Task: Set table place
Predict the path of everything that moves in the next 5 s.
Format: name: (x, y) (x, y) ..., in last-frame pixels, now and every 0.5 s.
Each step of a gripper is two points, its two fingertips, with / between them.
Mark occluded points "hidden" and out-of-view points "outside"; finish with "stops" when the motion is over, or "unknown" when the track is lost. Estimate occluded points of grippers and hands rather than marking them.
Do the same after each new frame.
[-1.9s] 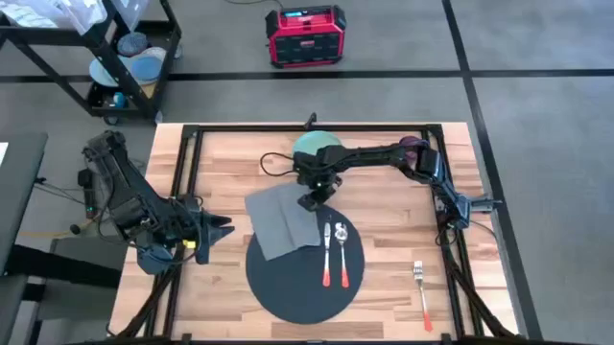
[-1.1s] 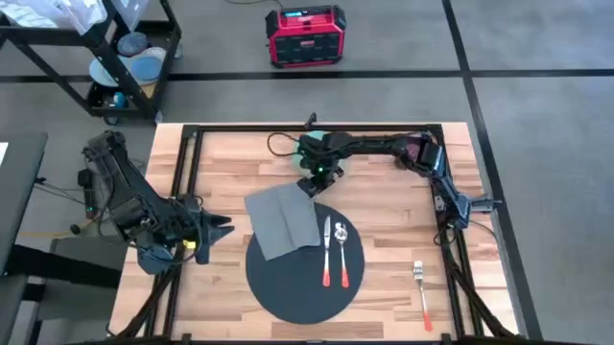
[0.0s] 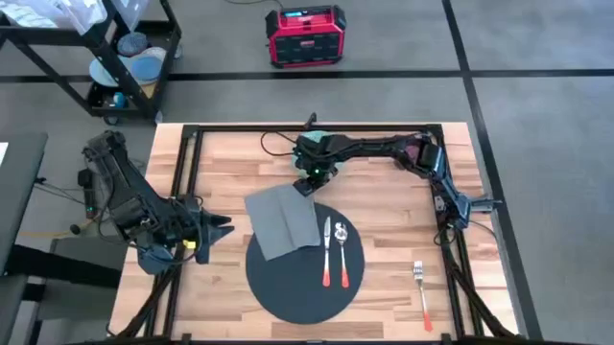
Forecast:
right gripper: (294, 185)/(305, 196) (294, 185)/(305, 196) (294, 188)/(303, 198) (291, 193)/(300, 201) (286, 199)/(294, 206) (278, 199)/(285, 206) (267, 202)/(274, 209) (262, 208)/(269, 216) (277, 204)/(286, 213) (297, 200)/(309, 208) (292, 196)/(304, 205)

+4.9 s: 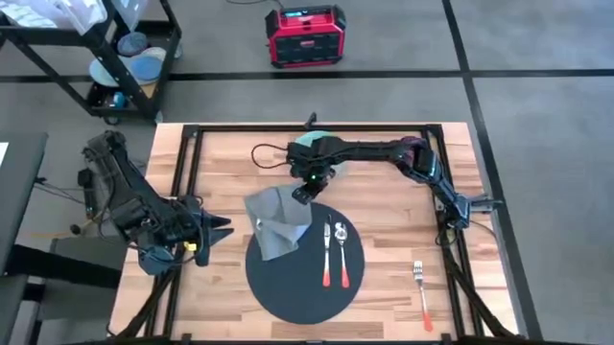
right gripper: (293, 196)/(304, 205) (292, 196)/(303, 206) (291, 196)/(301, 205) (289, 198)/(297, 205) (280, 205)/(288, 212) (270, 212)/(278, 219) (262, 215)/(271, 222) (273, 228)/(286, 236) (281, 239)/(296, 248) (280, 243)/(293, 251) (278, 248)/(290, 255)

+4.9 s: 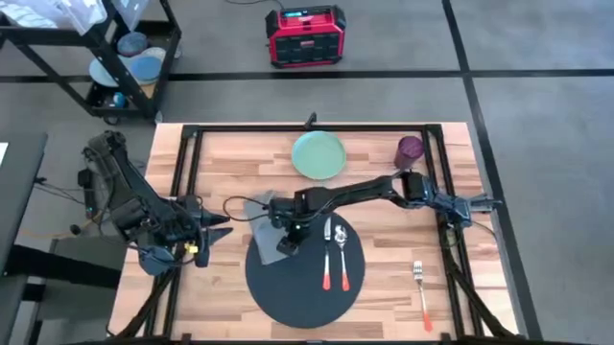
right gripper: (278, 249)/(290, 256) (279, 246)/(291, 253) (279, 242)/(292, 250) (278, 224)/(291, 232) (277, 201)/(288, 209) (275, 197)/(286, 207) (272, 198)/(282, 208) (266, 195)/(274, 203) (268, 201)/(277, 210) (267, 203)/(277, 212) (261, 198)/(270, 207)

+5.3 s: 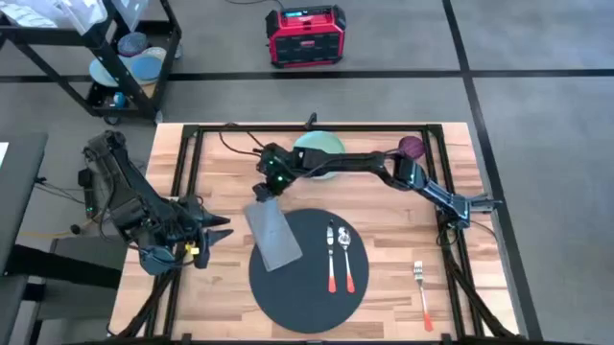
left gripper: (231, 220)/(234, 231) (231, 220)/(234, 231) (231, 220)/(234, 231) (233, 221)/(233, 232) (239, 226)/(230, 237) (253, 238)/(240, 250) (267, 259)/(254, 273) (268, 264)/(258, 278) (262, 244)/(254, 261) (262, 232)/(257, 248) (261, 226)/(260, 237)
right gripper: (254, 193)/(261, 202) (281, 203)/(293, 215) (273, 194)/(281, 208) (272, 184)/(279, 195) (295, 157)/(302, 160) (321, 133)/(338, 137) (343, 123)/(379, 135) (352, 125)/(390, 142) (355, 133)/(394, 146) (357, 137)/(397, 148) (356, 144)/(400, 155)

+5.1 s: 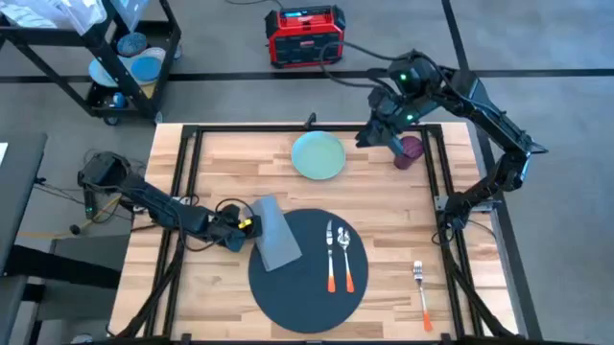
grey cloth napkin: (272, 233) (269, 233) (268, 233) (255, 236) (254, 236) (253, 237) (248, 245) stops
left gripper: (261, 225)/(261, 235) (259, 228)/(259, 233) (257, 229)/(257, 234) (243, 236)/(242, 242) (237, 233)/(235, 248) (249, 217)/(249, 231) (253, 240)/(251, 247) (245, 243)/(241, 251) (241, 248)/(236, 257) stops
right gripper: (356, 146)/(400, 156) (357, 147)/(401, 156) (361, 143)/(407, 154) (362, 141)/(408, 155) (362, 140)/(408, 155) (361, 140)/(408, 155) (363, 142)/(409, 156) (355, 168)/(392, 177) (336, 202)/(369, 209) (325, 214)/(357, 220) (321, 219)/(344, 224)

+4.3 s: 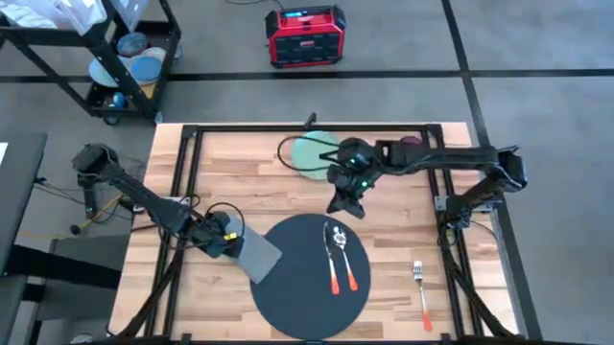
grey cloth napkin: (247, 246) (247, 246) (247, 246) (247, 246) (247, 246) (247, 246) (247, 243) (246, 238) (246, 232) stops
round dark placemat: (310, 276) (310, 276) (310, 276) (310, 276) (310, 276) (310, 277) (312, 272) (313, 262) (314, 251) stops
knife with orange handle: (331, 258) (331, 258) (331, 258) (331, 258) (331, 258) (331, 258) (332, 254) (333, 247) (335, 238) stops
spoon with orange handle: (345, 258) (345, 258) (345, 258) (345, 258) (345, 258) (346, 258) (347, 254) (348, 247) (349, 238) stops
mint green plate: (319, 155) (319, 155) (319, 155) (319, 155) (319, 155) (319, 155) (319, 155) (320, 151) (324, 142) stops
left gripper: (242, 249)/(237, 258) (241, 251)/(237, 258) (241, 252)/(237, 258) (241, 253)/(237, 259) (241, 253)/(237, 259) (241, 253)/(237, 259) (241, 253)/(237, 259) (239, 256)/(235, 262) (236, 262)/(230, 268) (241, 254)/(235, 265) (262, 239)/(255, 253)
right gripper: (327, 212)/(362, 218) (323, 217)/(349, 222) (318, 221)/(337, 226) (312, 228)/(326, 231) (309, 229)/(325, 232) (312, 226)/(323, 227) (316, 220)/(322, 221) (319, 211)/(324, 212) (321, 201)/(327, 202) (321, 199)/(327, 200) (319, 196)/(326, 197)

